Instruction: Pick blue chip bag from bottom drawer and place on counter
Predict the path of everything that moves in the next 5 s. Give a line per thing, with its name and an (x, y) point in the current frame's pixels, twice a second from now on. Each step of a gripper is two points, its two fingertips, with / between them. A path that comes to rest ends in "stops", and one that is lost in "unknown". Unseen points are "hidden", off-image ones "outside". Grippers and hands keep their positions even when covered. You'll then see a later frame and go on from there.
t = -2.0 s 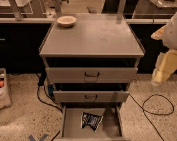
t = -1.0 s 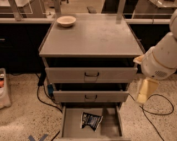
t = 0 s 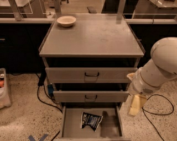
robot gripper with yellow fingers: (127, 76)/(131, 115) (124, 77)/(129, 118) (121, 83)/(127, 122) (119, 91)/(124, 128) (118, 99)/(123, 132) (117, 99)/(122, 133) (114, 101)/(120, 134) (110, 105)/(115, 136) (107, 109)/(112, 137) (104, 111)/(108, 138) (102, 111)/(106, 138)

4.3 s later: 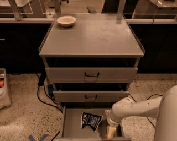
robot gripper with yellow fingers: (105, 111)/(109, 138) (103, 111)/(107, 138) (100, 111)/(104, 137) (97, 111)/(101, 137) (94, 111)/(99, 136) (93, 111)/(97, 135) (91, 111)/(95, 135) (88, 112)/(93, 135) (87, 112)/(92, 134) (88, 112)/(93, 132) (90, 112)/(94, 133)

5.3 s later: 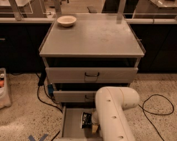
blue chip bag: (91, 121) (91, 121) (91, 121) (90, 121) (90, 121) (90, 121) (90, 121) (90, 118) (91, 112) (92, 110) (92, 111)
robot gripper with yellow fingers: (92, 113)/(93, 133) (94, 114)/(93, 135) (94, 116)/(92, 132) (93, 119)/(92, 128) (93, 121)/(92, 127) (93, 121)/(92, 127) (93, 121)/(92, 126) (93, 117)/(93, 122) (94, 111)/(94, 115) (96, 108)/(96, 112) (96, 108)/(96, 113)

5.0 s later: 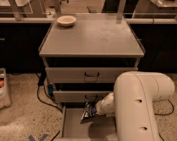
blue chip bag: (92, 111) (94, 111) (98, 105) (100, 98) (100, 96) (100, 93) (102, 86) (103, 79) (104, 72) (104, 66) (103, 56)
robot gripper with yellow fingers: (96, 108)/(96, 113) (99, 109)/(99, 113) (102, 102)/(102, 107) (105, 96)/(105, 100) (104, 94)/(104, 99) (105, 91)/(105, 95) (107, 83)/(107, 88) (108, 76)/(108, 81) (109, 69)/(109, 74) (110, 62)/(110, 68) (109, 51)/(109, 57)

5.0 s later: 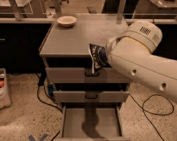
blue chip bag: (103, 56) (96, 47) (89, 44) (87, 43) (85, 42) (85, 42) (85, 44) (93, 44) (100, 44) (106, 44) (107, 45)
robot gripper with yellow fingers: (109, 51)/(109, 57) (102, 42)/(102, 48) (92, 39)/(93, 44) (90, 38)/(91, 43) (87, 37)/(89, 41) (86, 33)/(90, 43) (84, 24)/(90, 45) (91, 16)/(97, 43) (98, 8)/(103, 40) (106, 2)/(111, 37) (117, 0)/(121, 33)

